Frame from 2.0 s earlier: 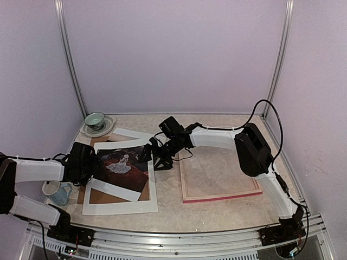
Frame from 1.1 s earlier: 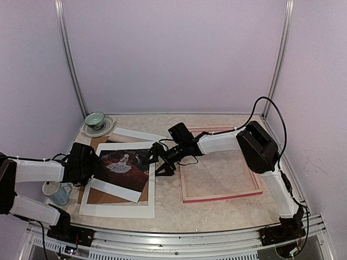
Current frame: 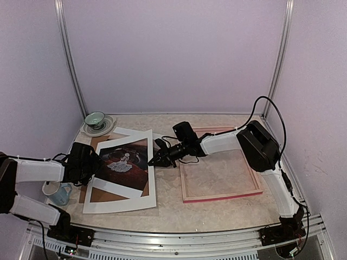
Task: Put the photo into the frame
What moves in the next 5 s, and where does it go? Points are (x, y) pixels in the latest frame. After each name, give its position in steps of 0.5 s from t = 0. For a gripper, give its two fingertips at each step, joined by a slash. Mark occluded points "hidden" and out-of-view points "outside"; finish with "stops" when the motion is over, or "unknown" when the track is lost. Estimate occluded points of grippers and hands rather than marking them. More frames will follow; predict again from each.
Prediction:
white mat board: (122, 171) (131, 165) (154, 160) (181, 156) (198, 149) (208, 148) (210, 148) (212, 148) (215, 149) (221, 154) (226, 157)
pink wooden picture frame: (215, 161) (215, 161) (215, 161) (215, 161) (215, 161) (223, 163) stops
robot's right gripper: (150, 164)/(150, 164) (157, 155)/(157, 155) (182, 146)/(182, 146) (209, 149)/(209, 149) (228, 146)/(228, 146) (238, 145)/(238, 146) (232, 143)/(232, 143) (234, 127)/(234, 127) (245, 143)/(245, 143) (251, 152)/(251, 152) (256, 157)/(257, 157)

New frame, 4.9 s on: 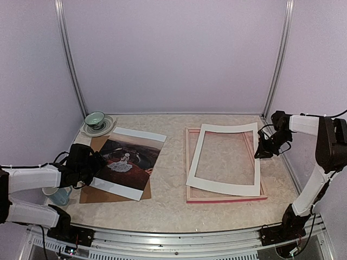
robot's right gripper: (256, 157)/(257, 157) (251, 156)/(252, 157) (253, 156)/(255, 156) (255, 154)/(256, 154) (248, 153)/(250, 152) (250, 152)/(252, 151) (251, 152)/(253, 152) (252, 150)/(255, 150) (251, 153)/(254, 152) (248, 155)/(252, 154) (243, 156)/(257, 152)

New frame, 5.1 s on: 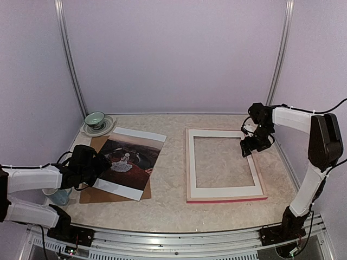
robot's right gripper: (243, 156)/(257, 151) (245, 142)/(262, 137) (224, 132)/(241, 126) (213, 130)/(230, 125) (212, 132)/(228, 126) (212, 130)/(228, 125) (221, 127)/(238, 122) (246, 140)/(259, 142) (251, 147)/(258, 148) (251, 148)/(255, 149) (249, 149)/(252, 150)

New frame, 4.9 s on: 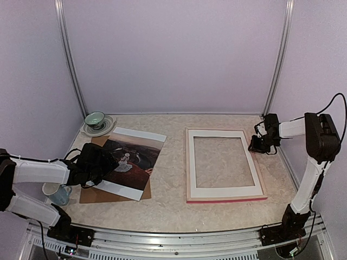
white mat board: (223, 161) (220, 160) (209, 152) (203, 147) stops
pink wooden picture frame: (223, 163) (220, 161) (209, 154) (203, 149) stops
robot's left gripper: (103, 174)/(117, 160) (103, 174)/(117, 161) (103, 175)/(117, 162) (98, 170)/(112, 156) (88, 151)/(101, 135) (89, 143)/(103, 129) (96, 145)/(108, 131) (97, 141)/(110, 128) (98, 147)/(111, 134) (101, 152)/(114, 139) (105, 156)/(119, 144)
robot's right gripper: (249, 149)/(253, 150) (248, 148)/(251, 149) (237, 141)/(239, 142) (229, 135)/(239, 139) (204, 115)/(217, 118) (141, 137)/(157, 141) (131, 145)/(147, 154) (136, 153)/(152, 162) (130, 151)/(147, 161) (136, 166)/(154, 175) (136, 163)/(152, 174)

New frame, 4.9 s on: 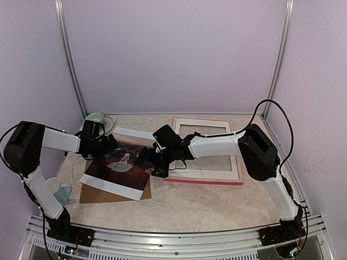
photo of a woman in a white dress: (126, 161) (126, 161) (126, 161) (125, 159) (125, 160) (139, 147) (199, 117) (220, 122) (215, 132) (214, 128) (207, 134)
robot's left gripper: (104, 155)/(118, 144) (106, 156)/(119, 145) (106, 156)/(120, 144) (106, 156)/(120, 144) (108, 156)/(121, 144) (105, 143)/(119, 131) (107, 139)/(119, 126) (134, 121)/(146, 107) (152, 127)/(164, 114) (173, 121)/(184, 109) (173, 126)/(185, 113)
robot's right gripper: (136, 164)/(152, 175) (140, 161)/(152, 173) (138, 158)/(149, 169) (141, 159)/(146, 164) (144, 165)/(144, 165) (158, 143)/(158, 143) (211, 106)/(211, 106) (230, 102)/(230, 102) (225, 108)/(226, 108) (222, 107)/(222, 108) (203, 109)/(207, 112)

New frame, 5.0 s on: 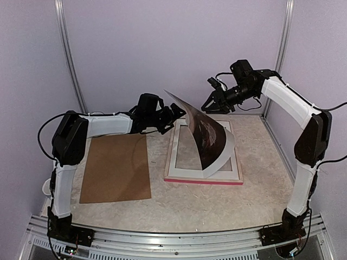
photo of a woman in a white dress: (206, 134) (205, 139) (199, 139) (190, 141) (181, 142) (174, 144) (172, 147) (173, 147) (175, 148) (177, 148) (178, 147)
robot's left gripper: (173, 126)/(185, 113) (170, 125)/(181, 113) (166, 129)/(175, 114) (165, 117)/(170, 101) (164, 115)/(168, 99) (155, 135)/(161, 119) (150, 135)/(157, 119) (151, 138)/(159, 126) (153, 141)/(158, 134) (155, 140)/(157, 137) (155, 140)/(156, 139)
robot's right gripper: (202, 109)/(206, 112) (194, 110)/(198, 114) (186, 112)/(190, 116) (185, 114)/(188, 117) (182, 127)/(185, 130) (181, 137)/(184, 140) (190, 139)/(194, 142) (196, 138)/(200, 141) (209, 137)/(213, 140) (213, 137)/(216, 141) (218, 134)/(222, 137)

